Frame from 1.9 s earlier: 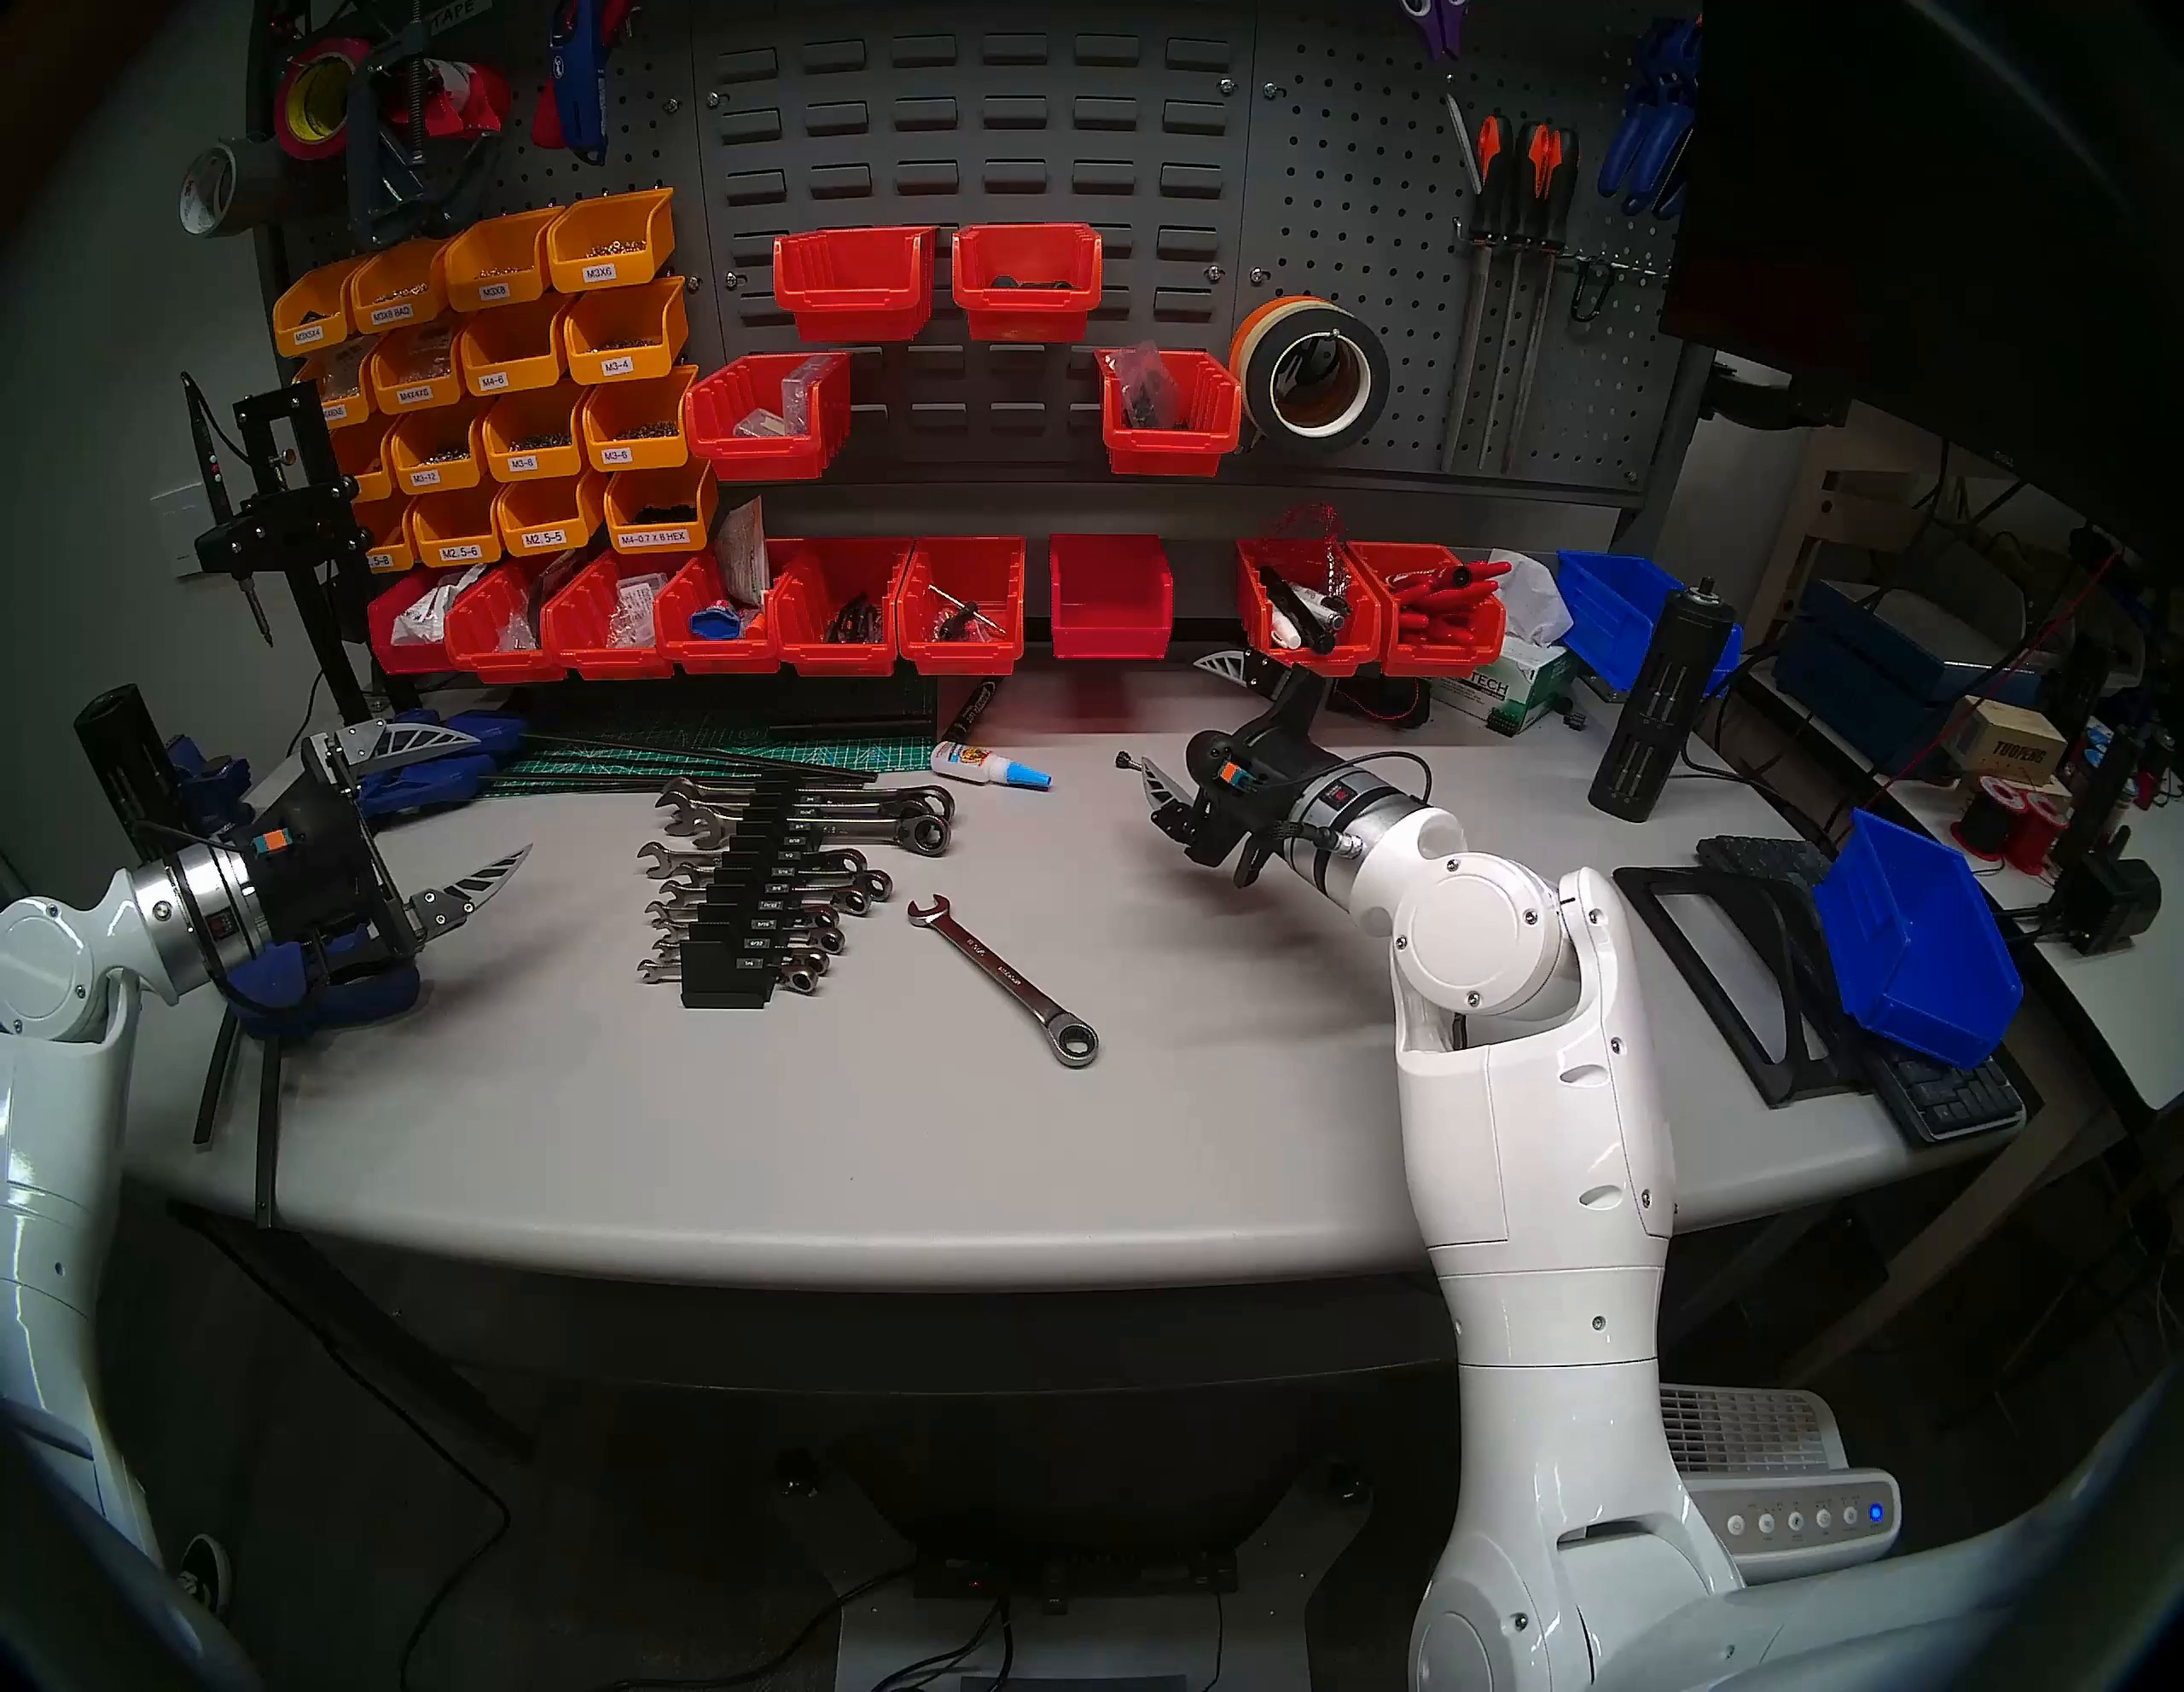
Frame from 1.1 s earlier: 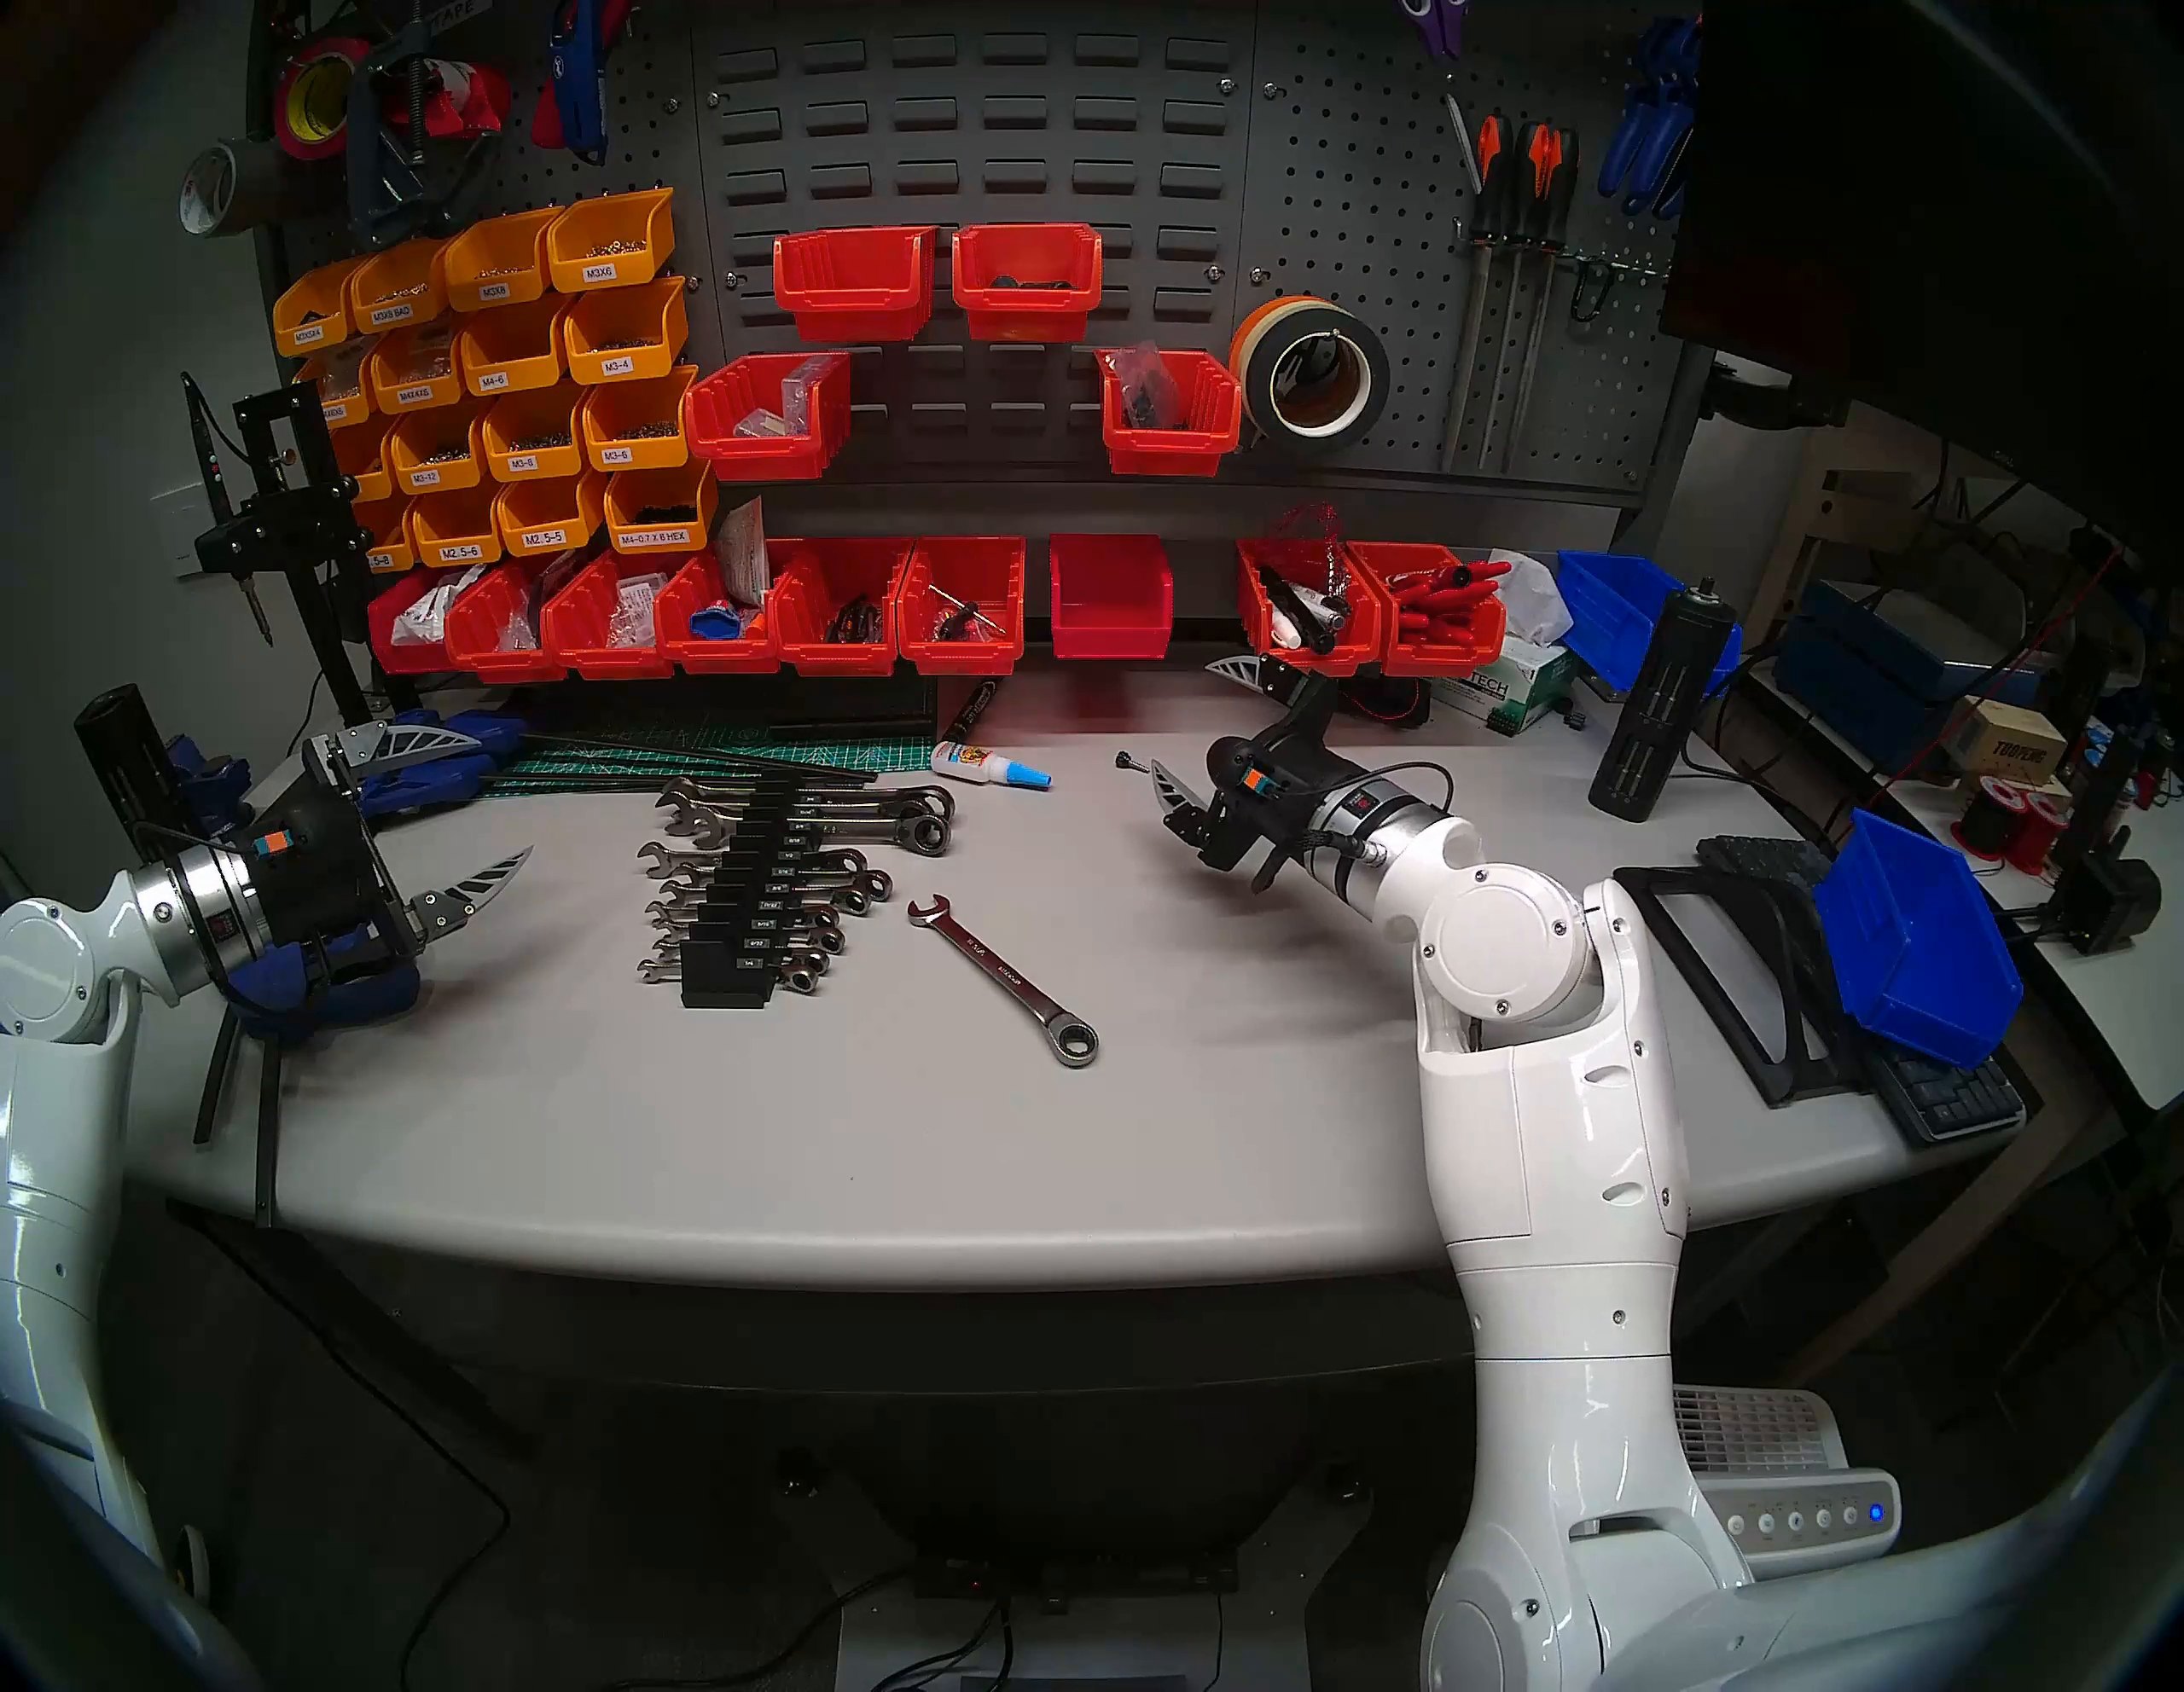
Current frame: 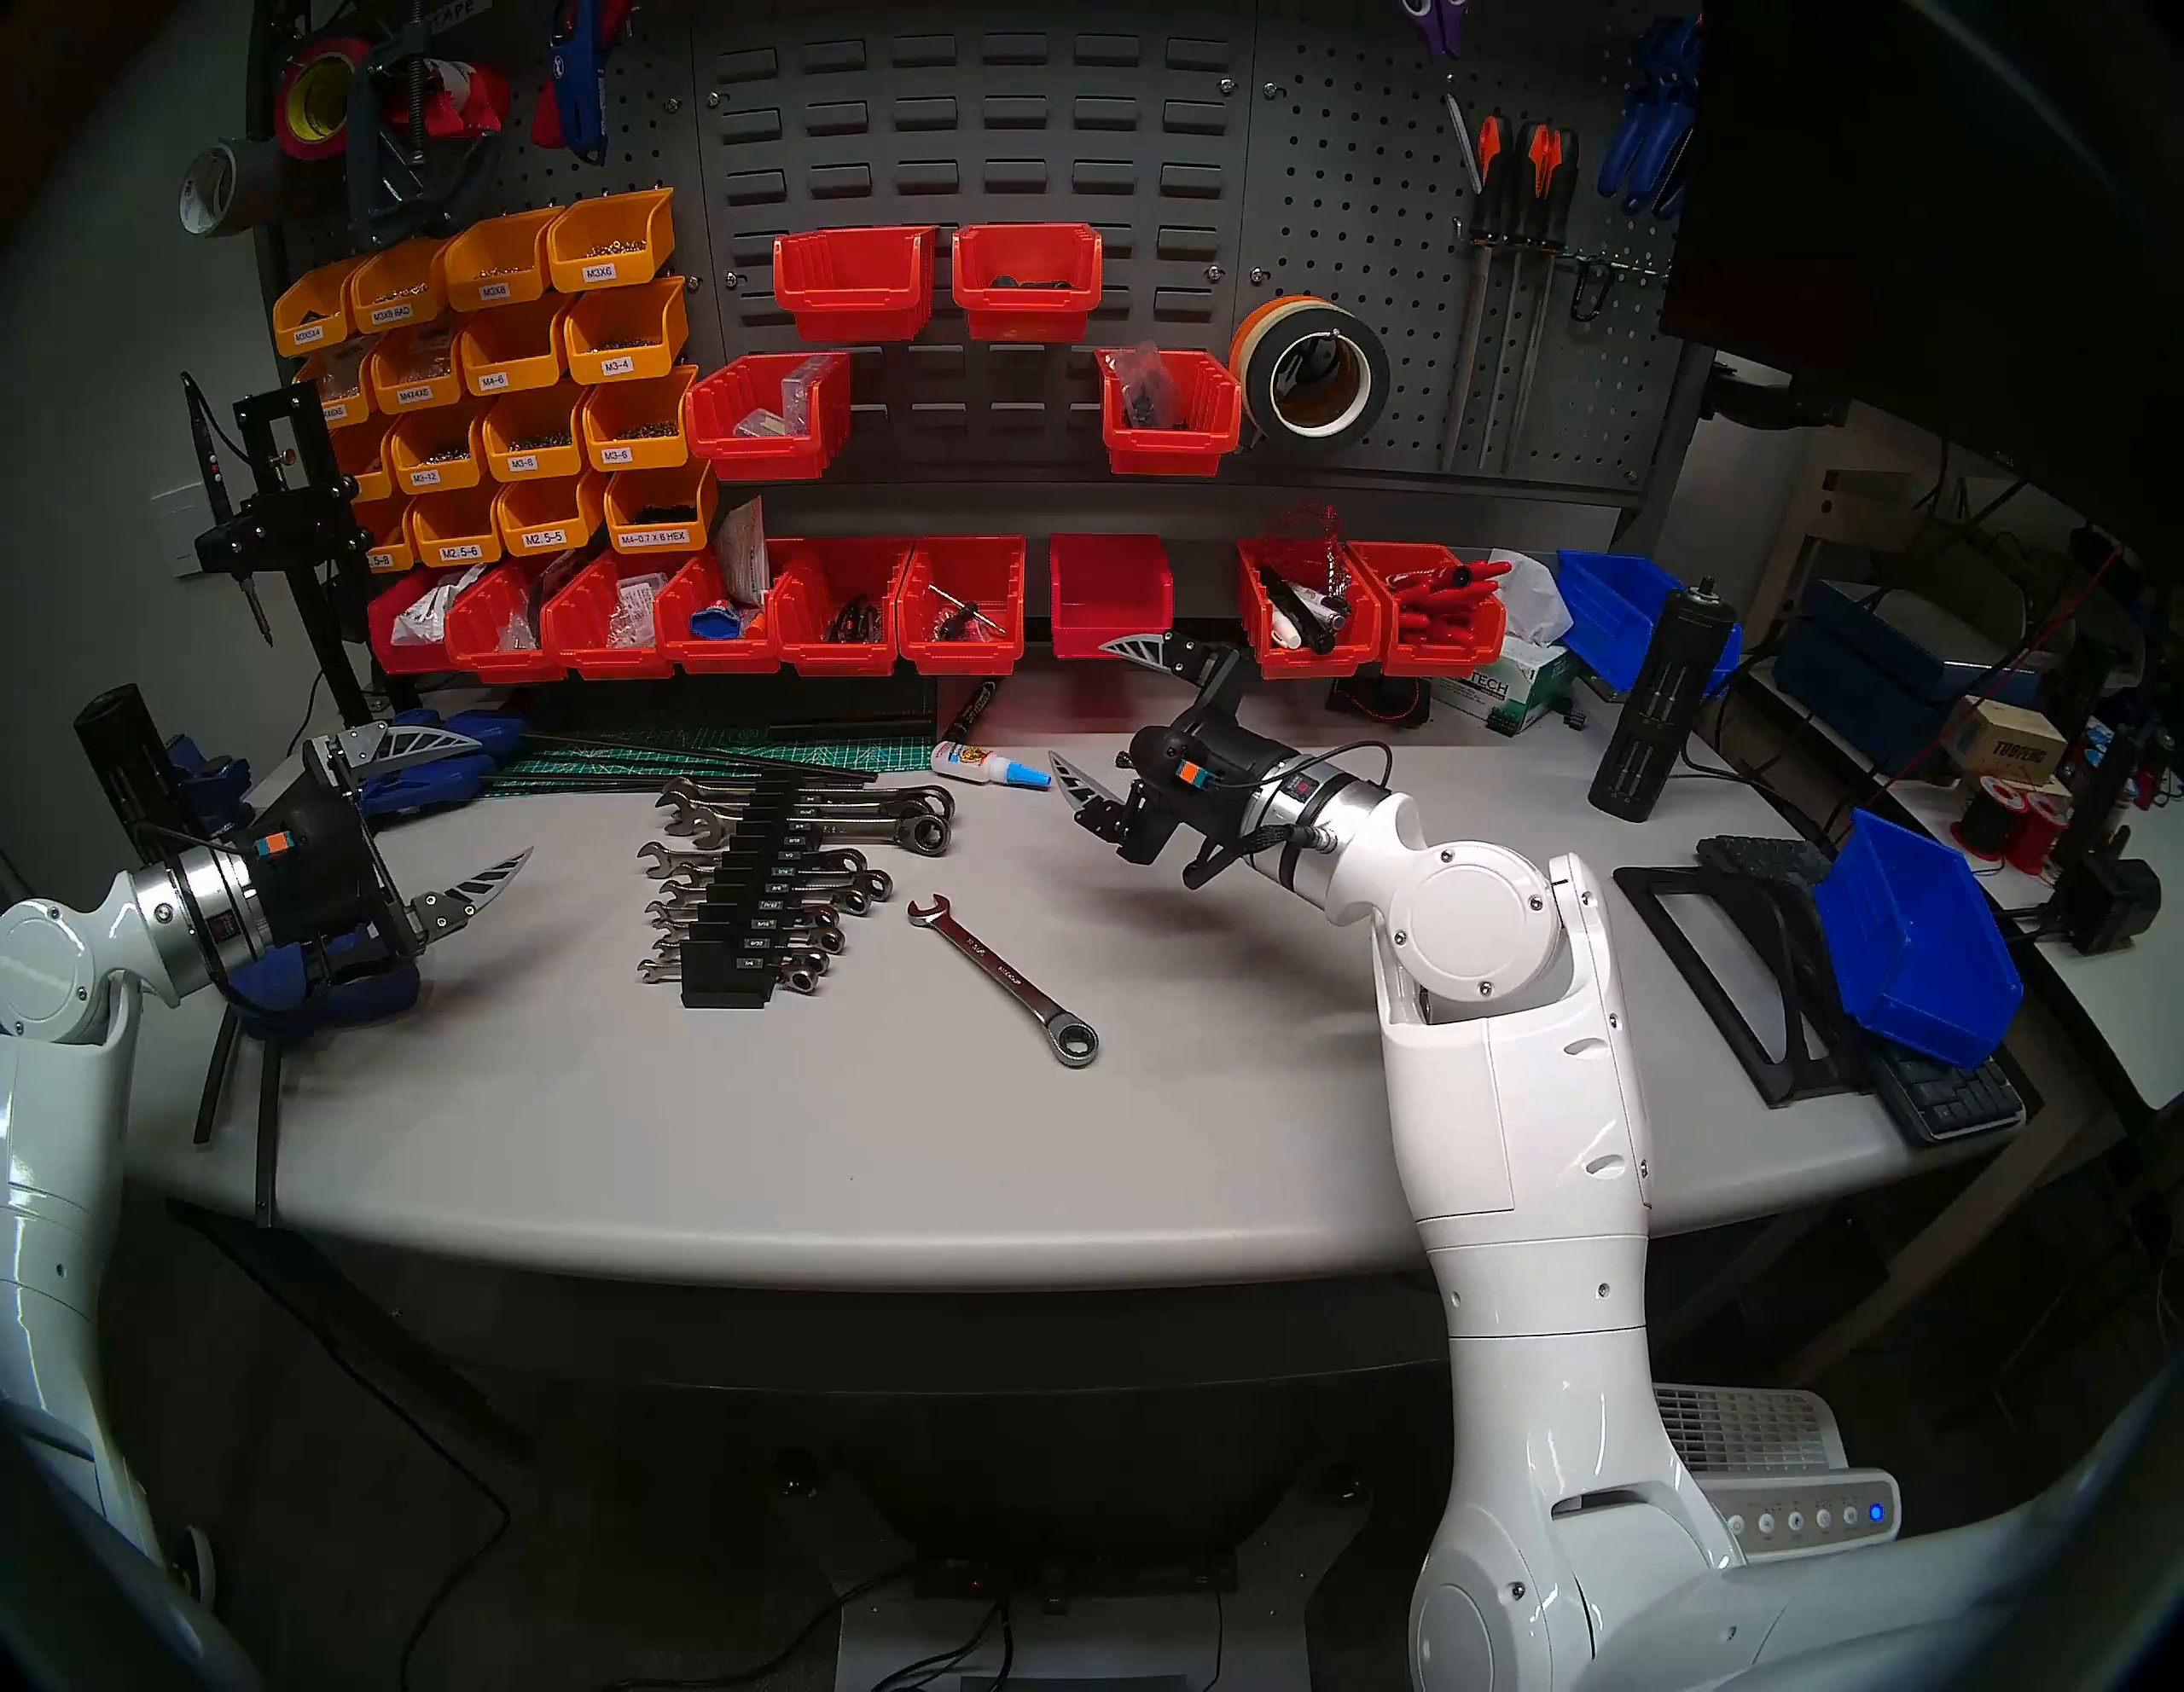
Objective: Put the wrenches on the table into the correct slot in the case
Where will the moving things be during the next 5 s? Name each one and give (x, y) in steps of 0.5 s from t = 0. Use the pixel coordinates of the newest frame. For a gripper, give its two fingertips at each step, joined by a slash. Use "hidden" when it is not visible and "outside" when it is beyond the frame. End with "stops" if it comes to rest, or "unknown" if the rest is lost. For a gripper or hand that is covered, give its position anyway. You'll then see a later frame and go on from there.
robot's right gripper: (1148, 674)/(1097, 777) (1108, 690)/(1064, 801) (1095, 716)/(1062, 834) (1104, 682)/(1064, 802) (1124, 684)/(1066, 788) (1093, 698)/(1033, 798) (1064, 748)/(1013, 859) (1046, 788)/(1008, 907) (1050, 825)/(1023, 948) (1071, 840)/(1047, 963) (1068, 872)/(1052, 997)

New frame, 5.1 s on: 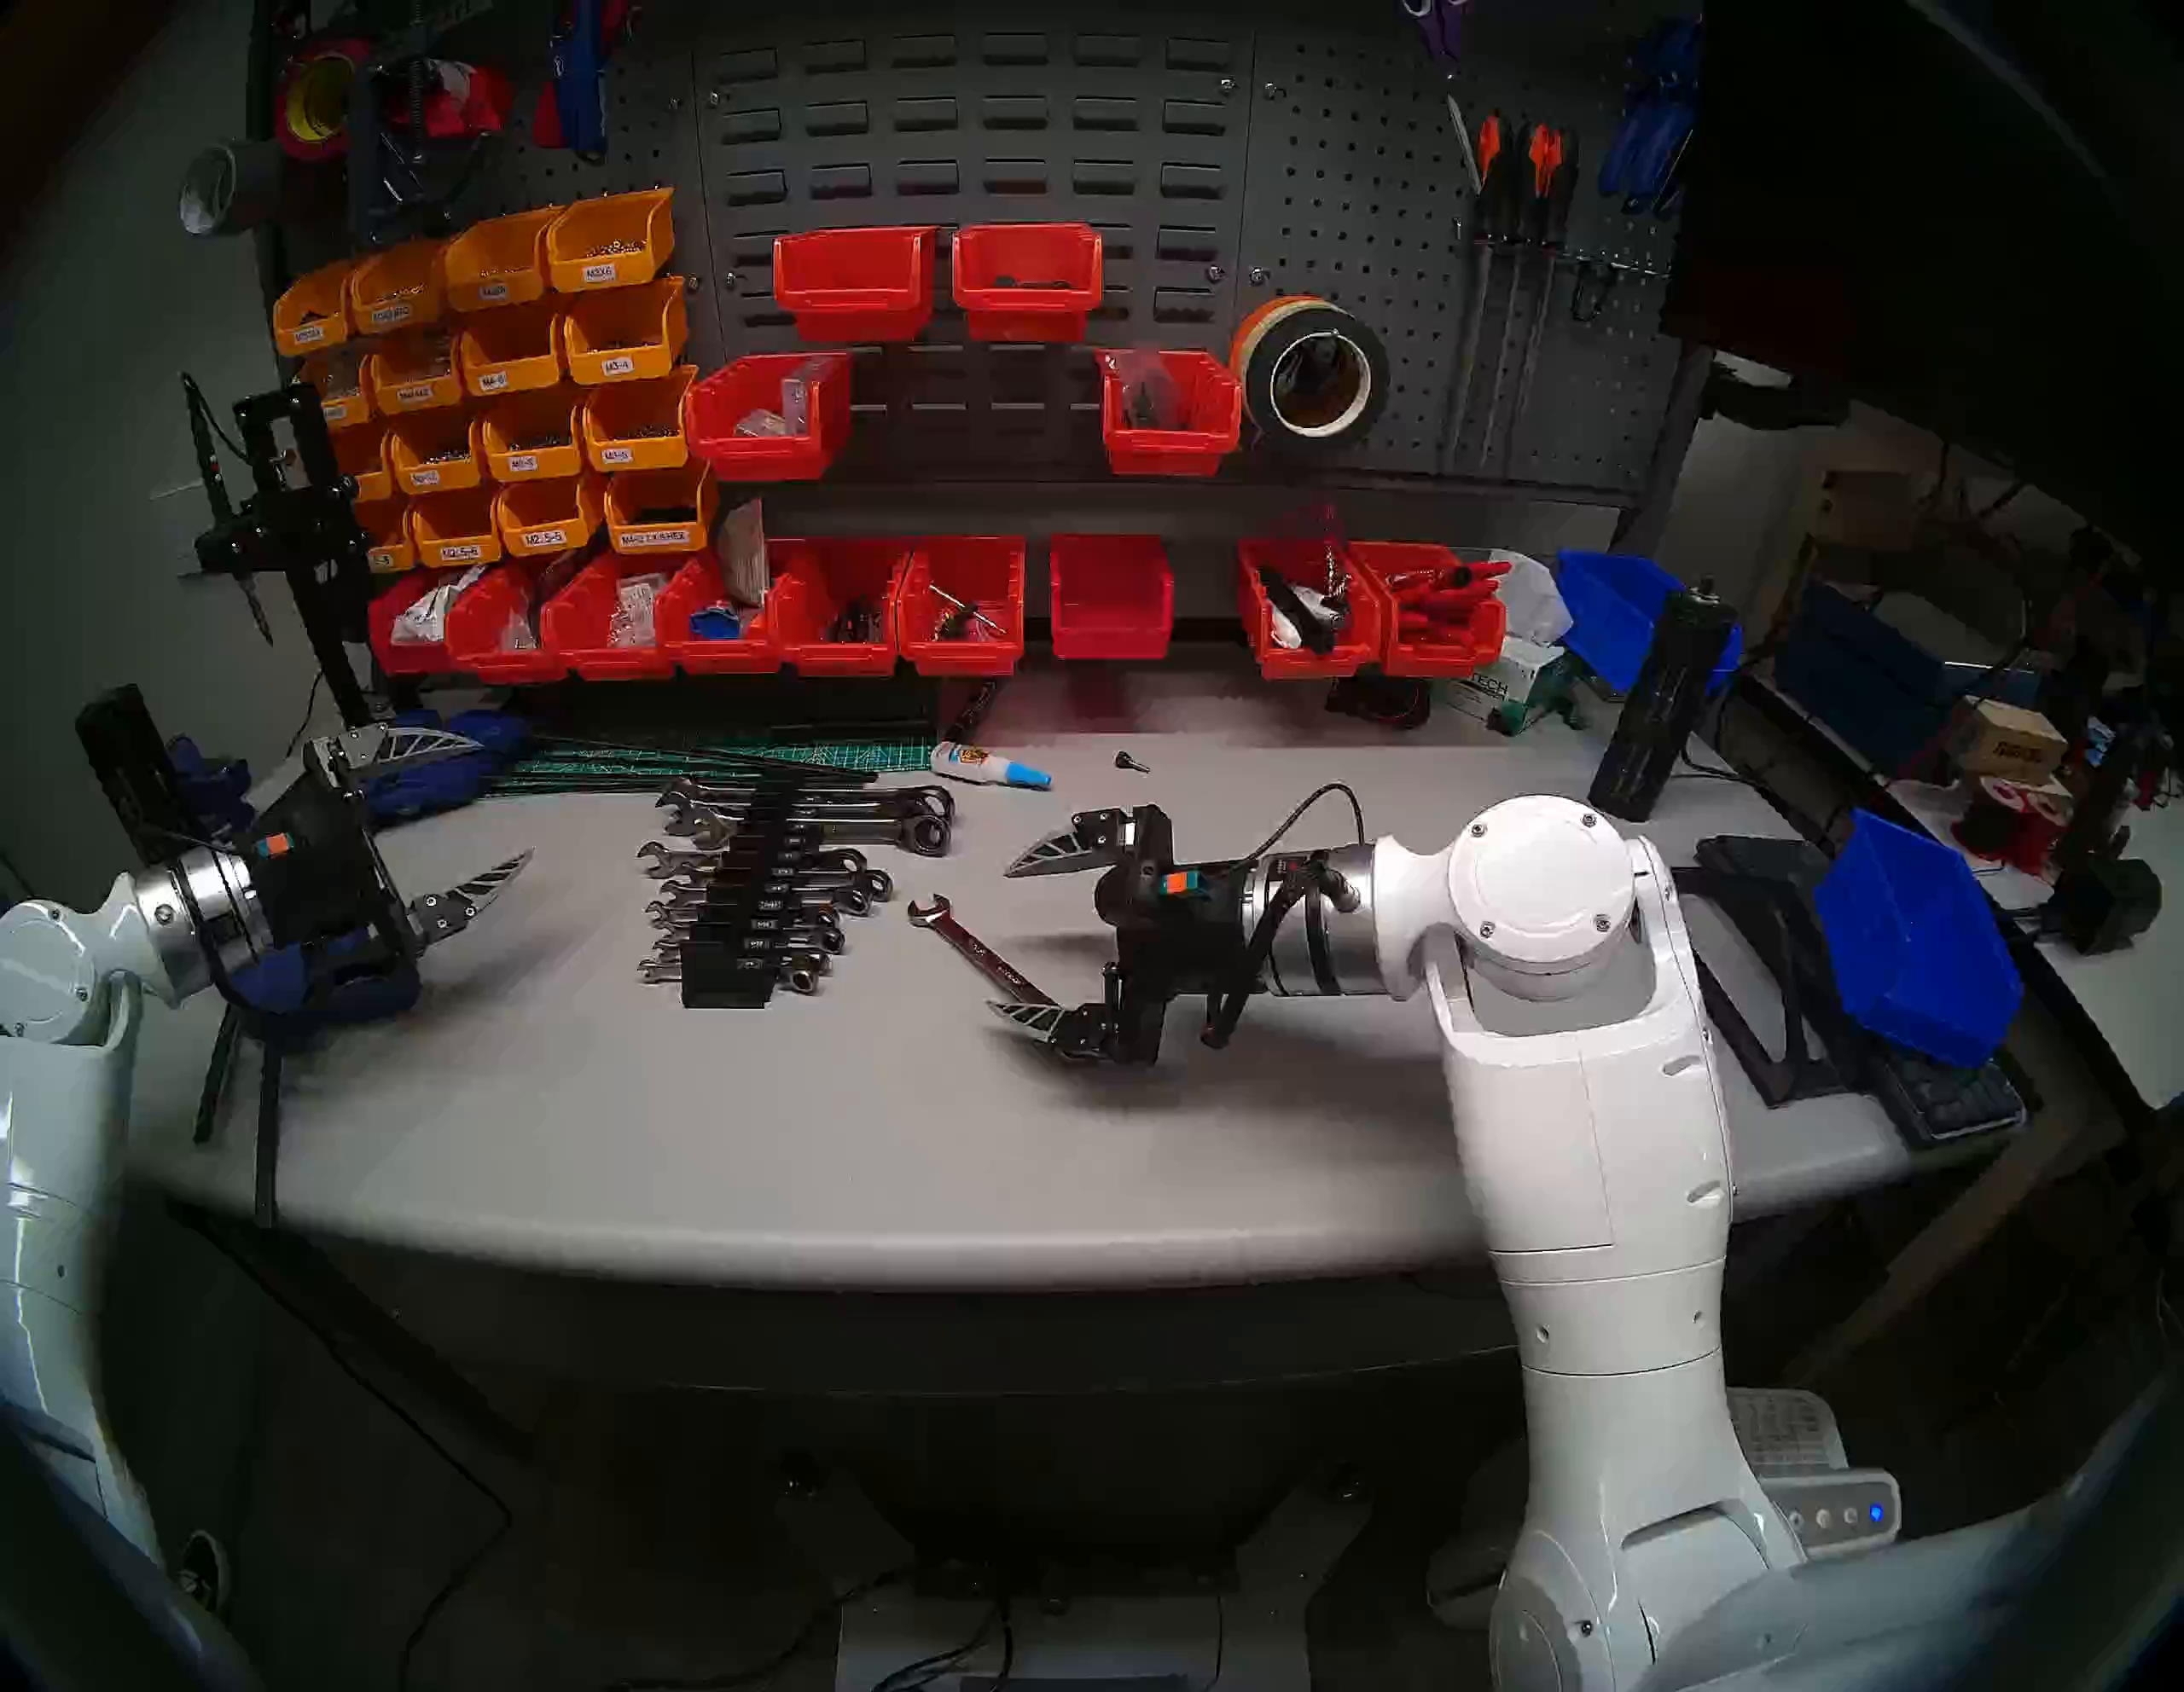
silver combination wrench: (1007, 979) (1010, 976) (1020, 969) (1028, 961) (1035, 952) (1039, 942) stops
robot's right gripper: (1066, 878)/(1053, 1004) (1070, 882)/(1058, 1008) (1086, 888)/(1076, 1014) (1085, 889)/(1076, 1015) (1126, 881)/(1112, 1003) (1138, 861)/(1121, 980) (1134, 847)/(1117, 963) (1123, 843)/(1111, 959) (1100, 841)/(1097, 957) (1075, 853)/(1085, 963) (1047, 877)/(1078, 969)

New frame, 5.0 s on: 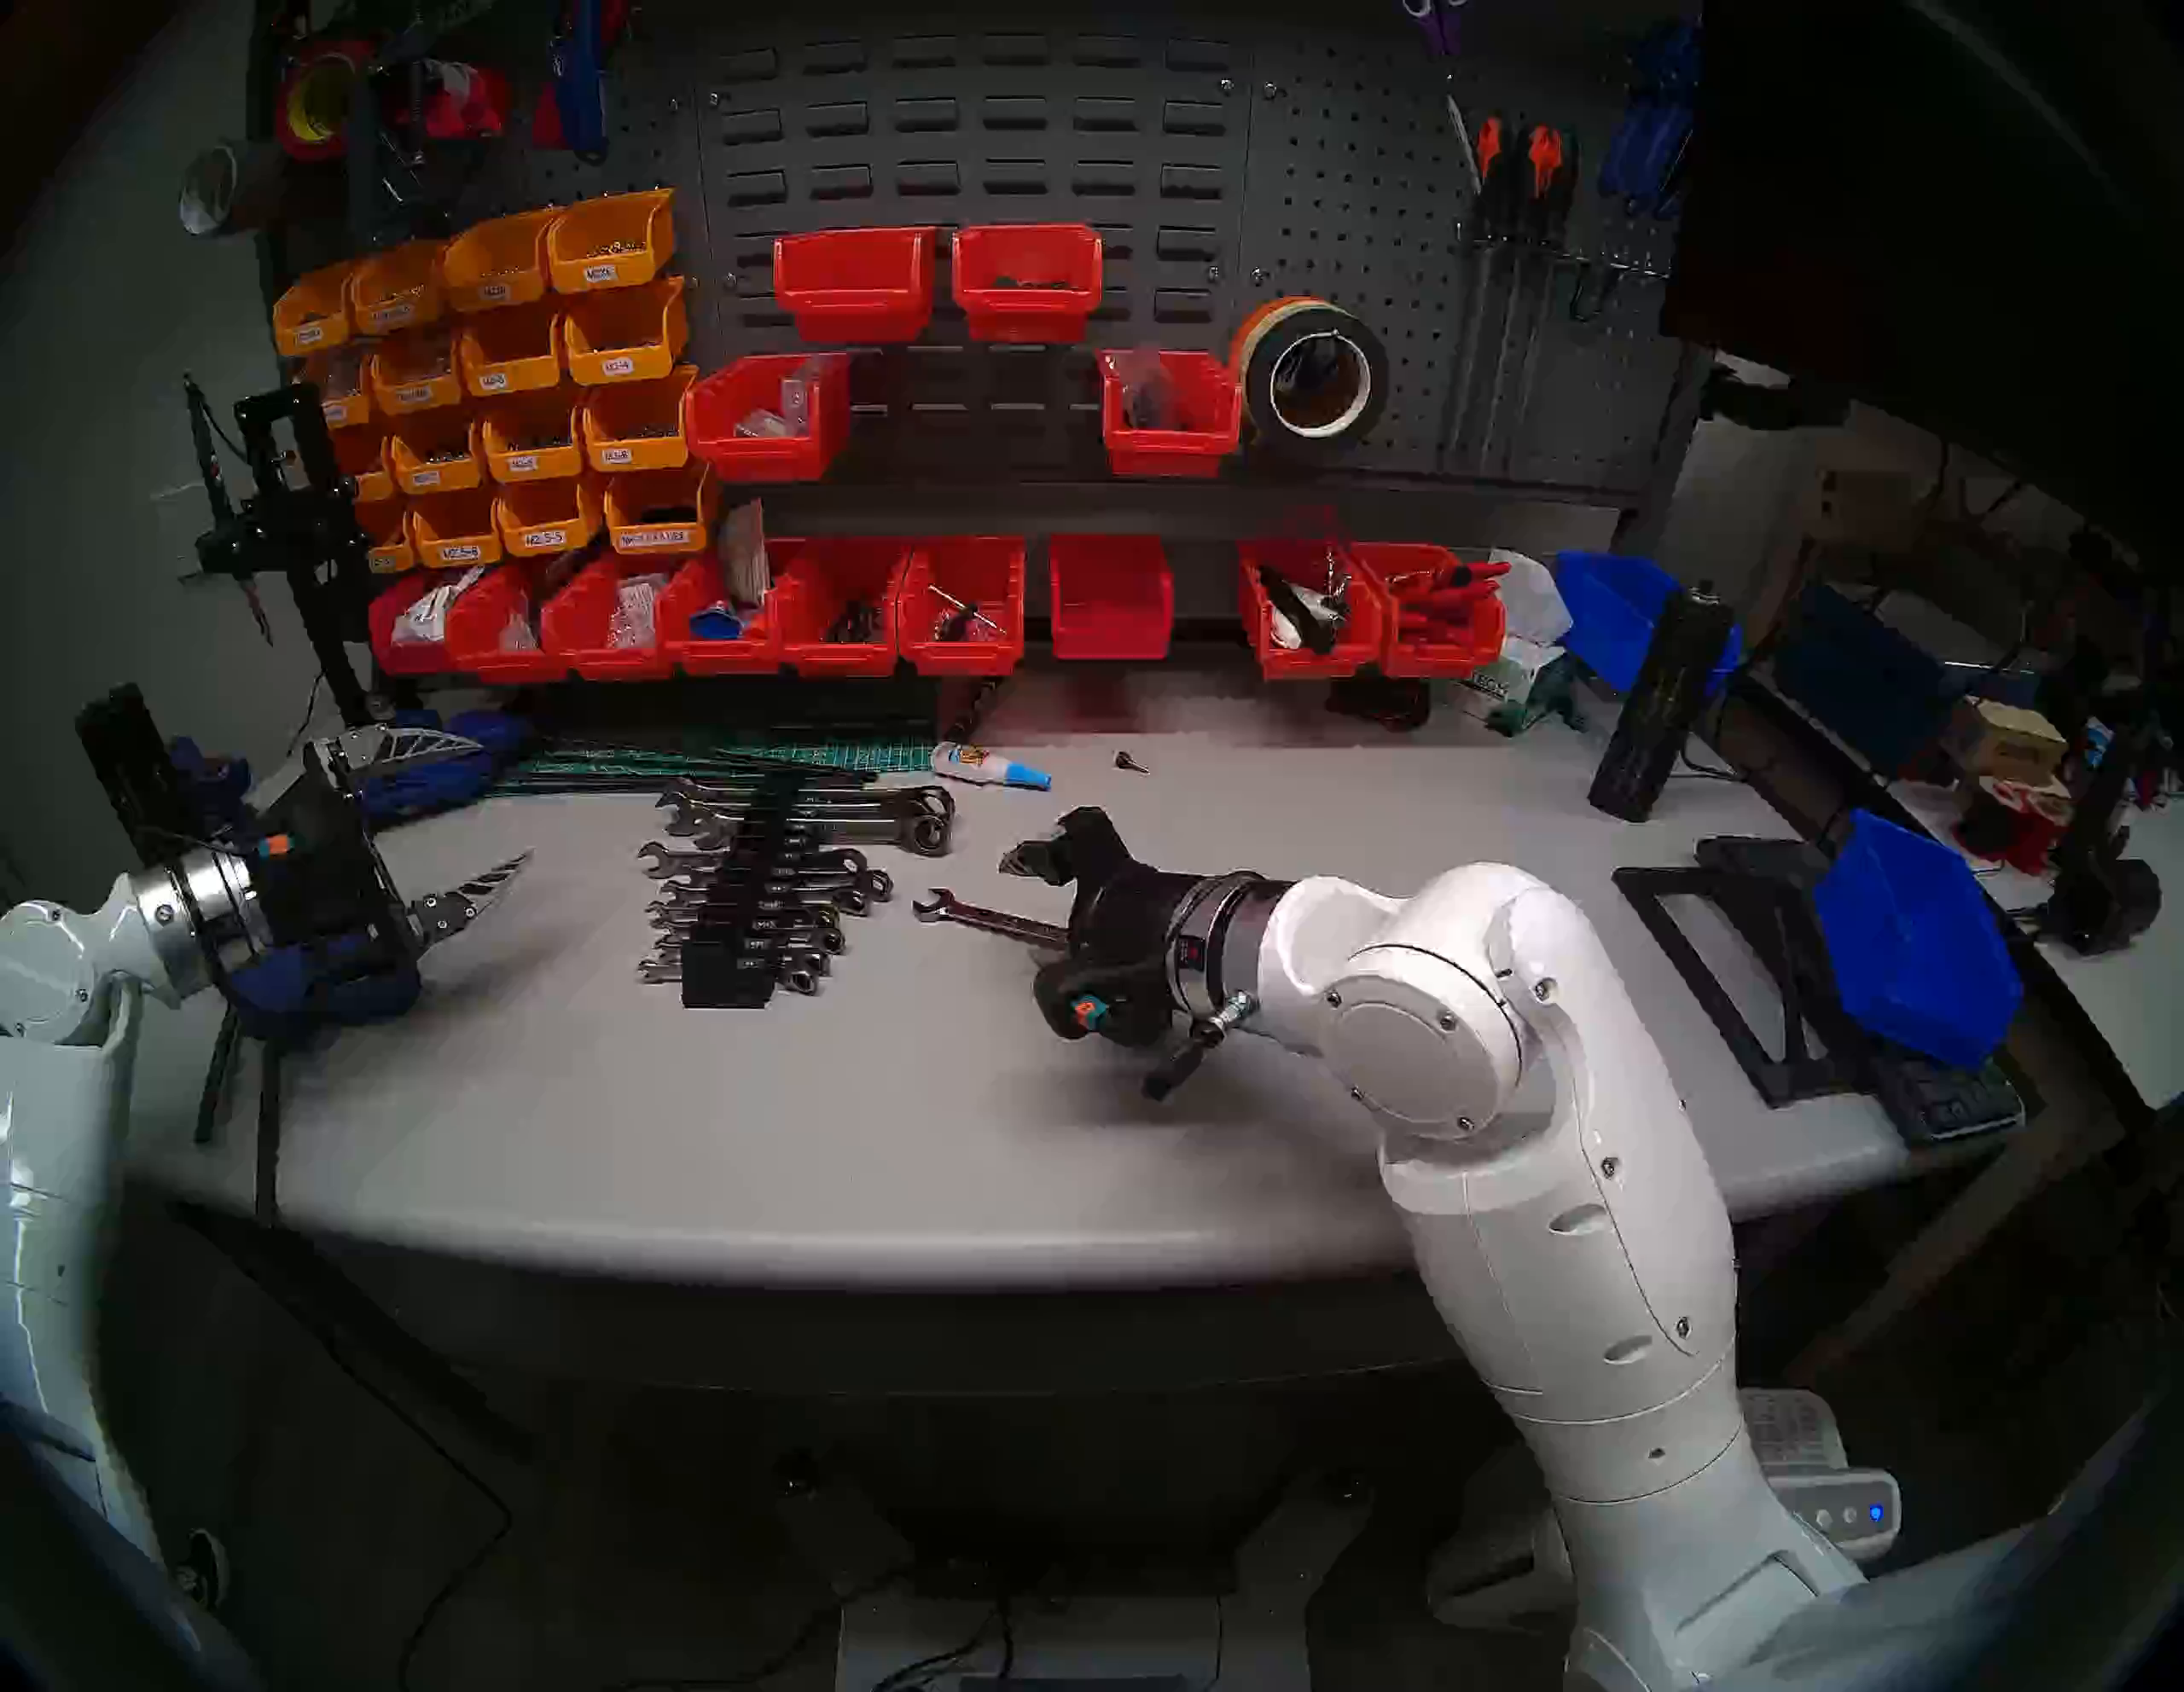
silver combination wrench: (1037, 931) (1041, 923) (1044, 914) (1048, 904) (1044, 901) stops
robot's right gripper: (1047, 877)/(1078, 969) (1050, 885)/(1084, 961) (1081, 871)/(1116, 941) (1107, 843)/(1120, 922) (1068, 838)/(1071, 928) (1062, 842)/(1069, 930) (1100, 841)/(1108, 929) (1113, 833)/(1121, 919) stops

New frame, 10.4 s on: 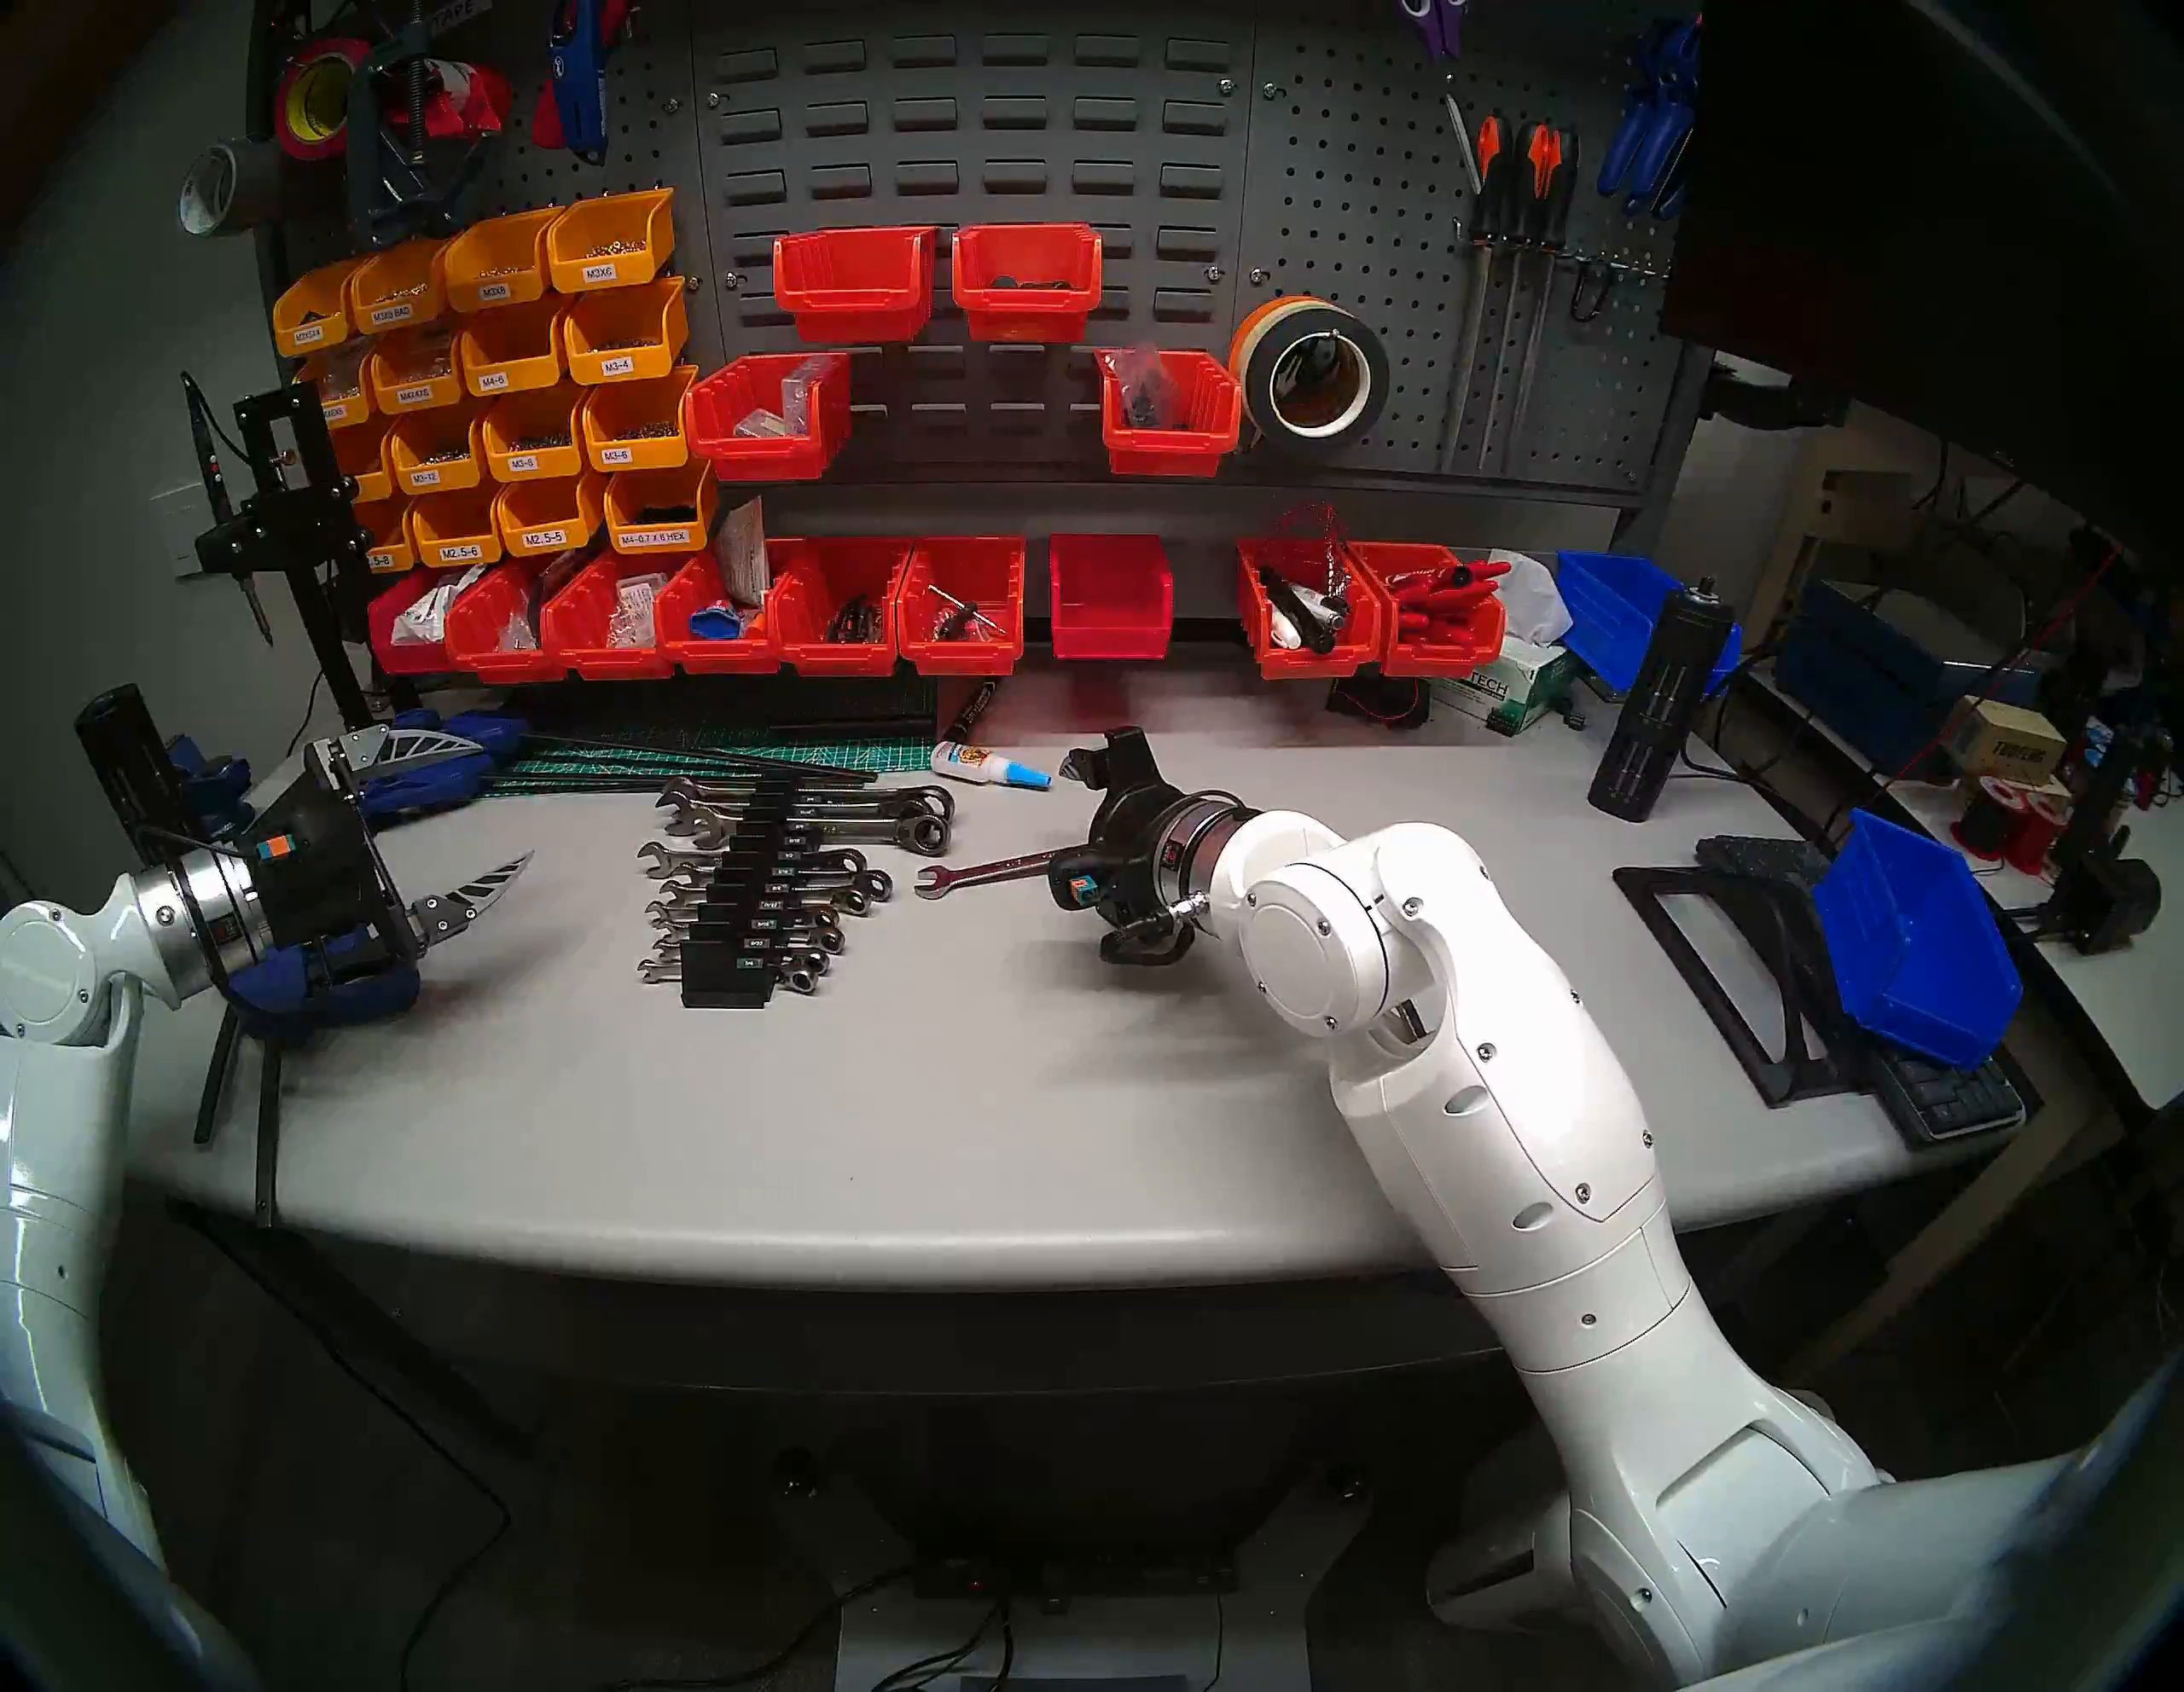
silver combination wrench: (1037, 866) (1031, 856) (1031, 856) (1037, 835) (1050, 814) (1066, 800) (1068, 796) (1071, 785) (1069, 756) stops
robot's right gripper: (1093, 787)/(1107, 869) (1097, 826)/(1098, 834) (1098, 830)/(1099, 832) (1104, 827)/(1104, 829) (1127, 817)/(1127, 820) (1149, 805)/(1149, 808) (1145, 799)/(1145, 802) (1154, 792)/(1154, 795) (1156, 764)/(1156, 767) stops

